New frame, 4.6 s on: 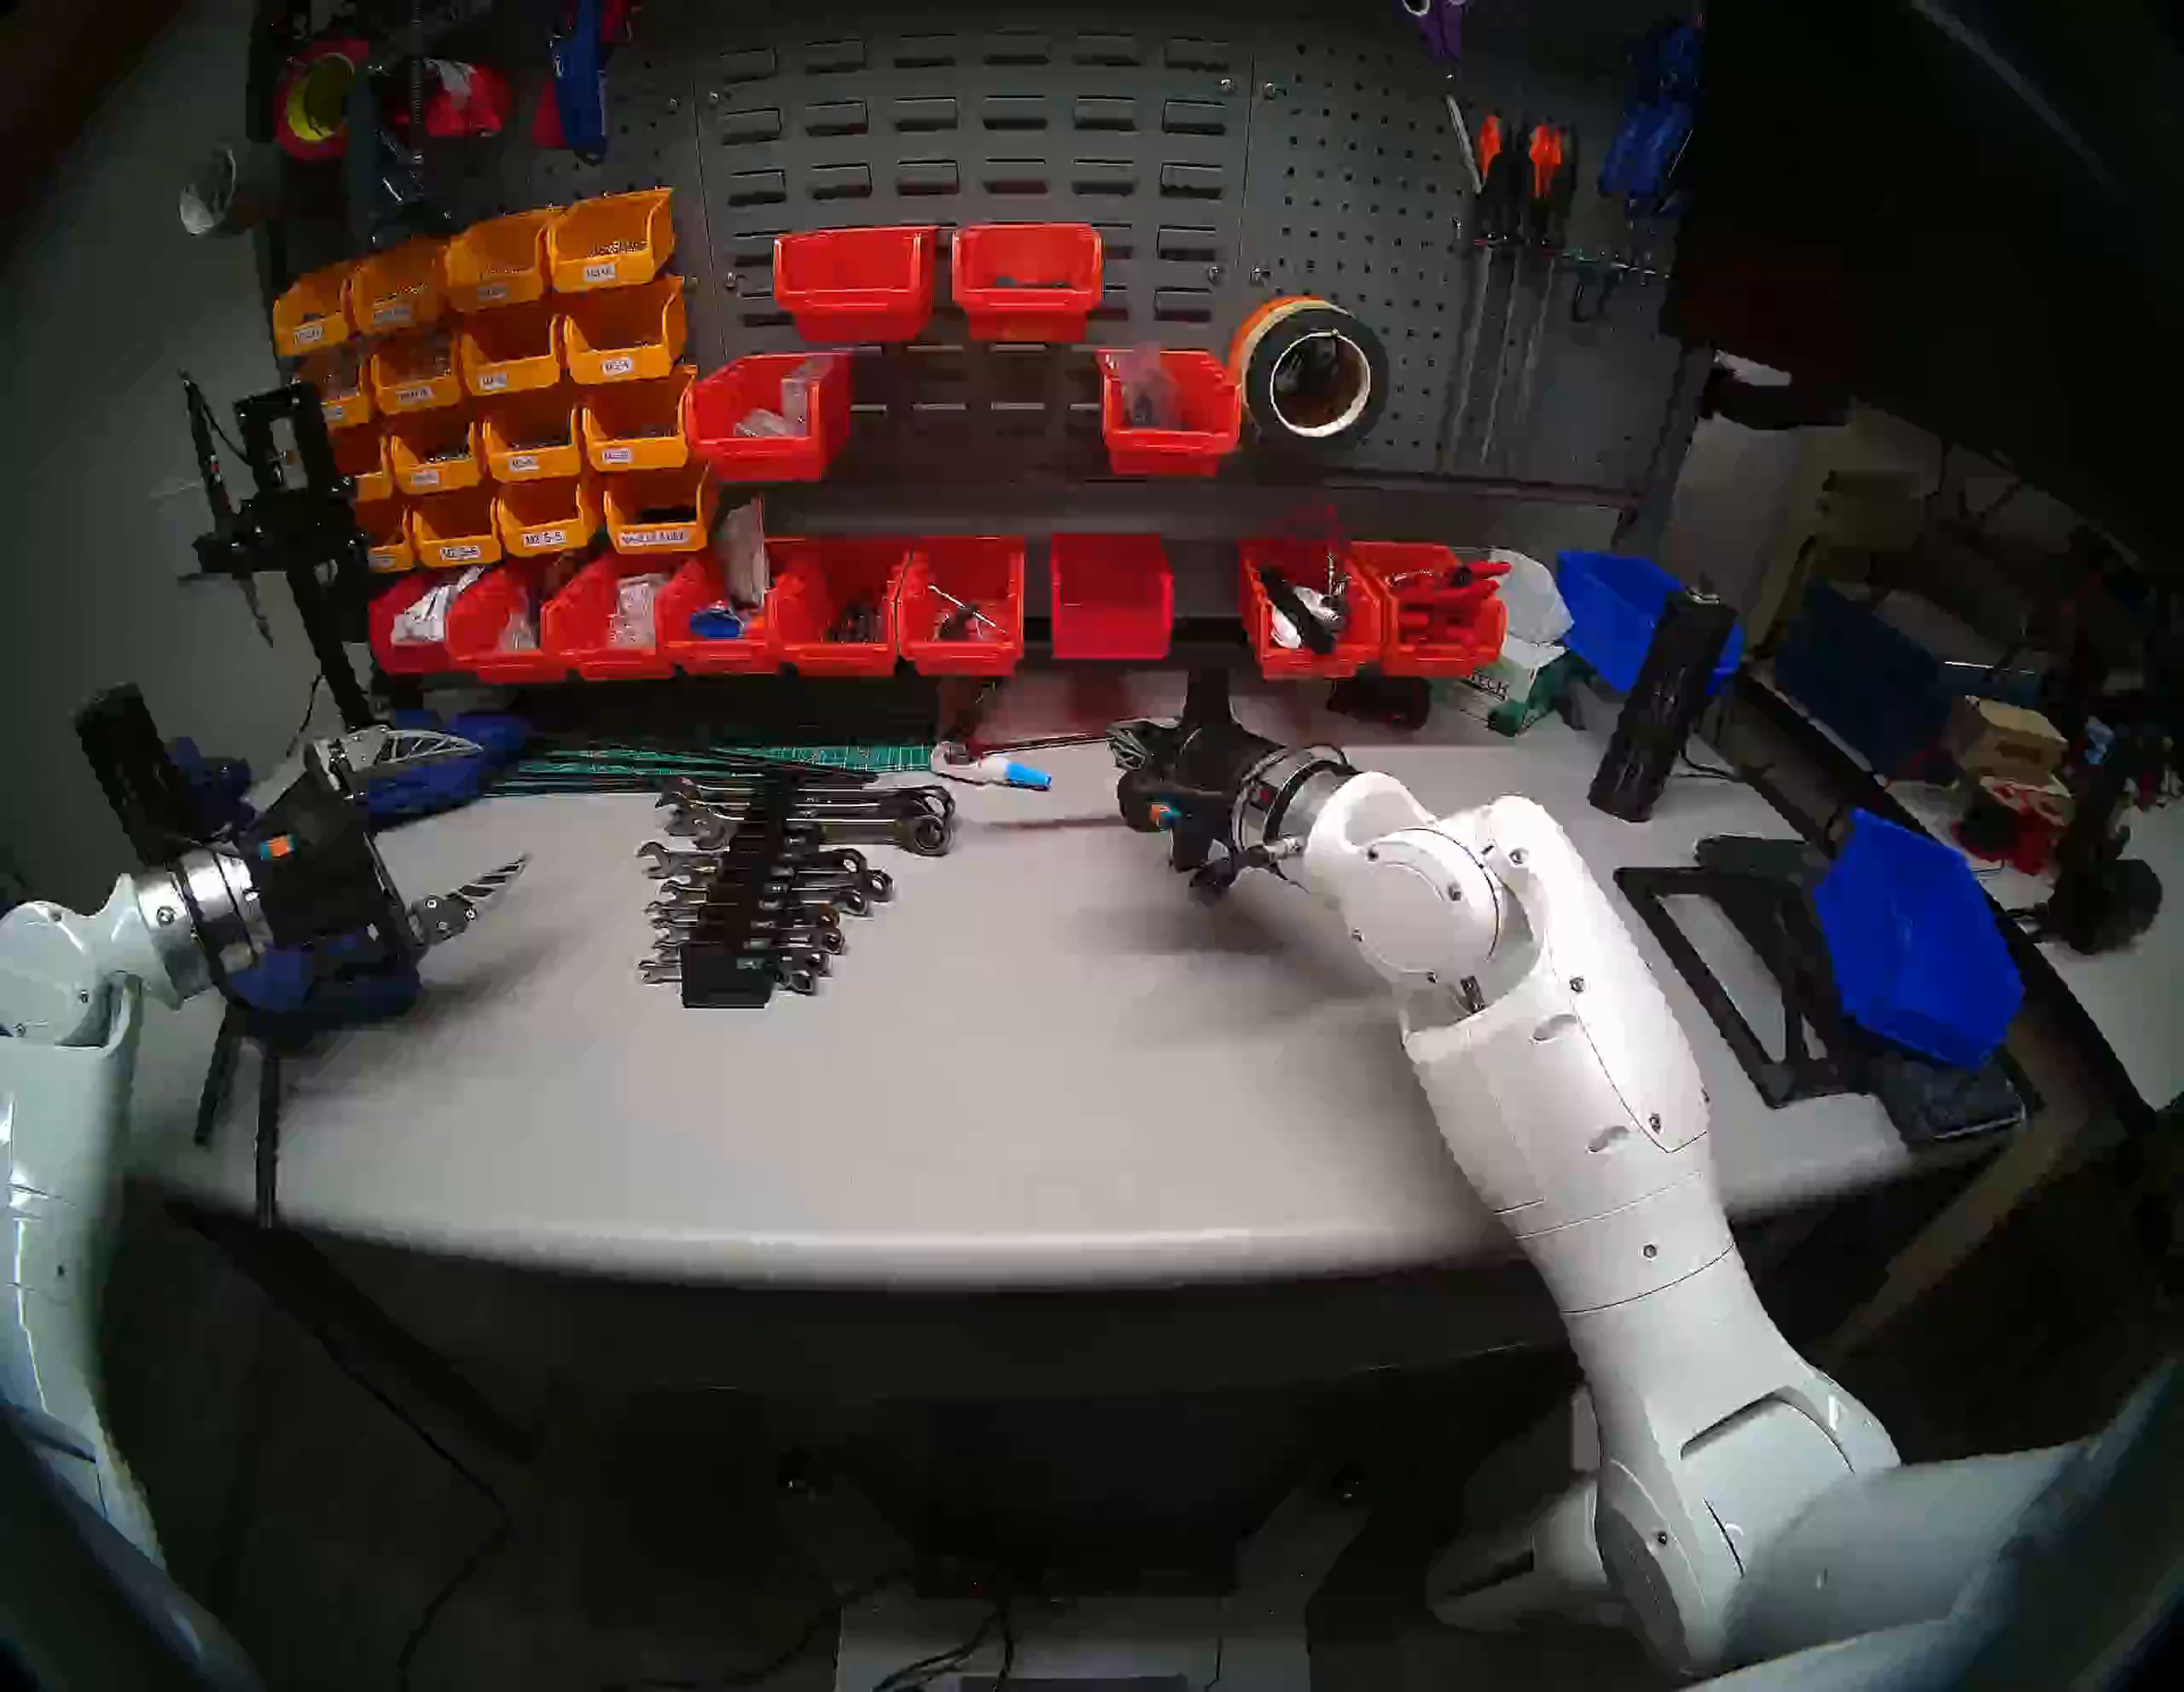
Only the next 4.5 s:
silver combination wrench: (1054, 744) (1054, 754) (1041, 798) stops
robot's right gripper: (1146, 746)/(1146, 749) (1151, 770)/(1150, 773) (1137, 815)/(1136, 818) stops

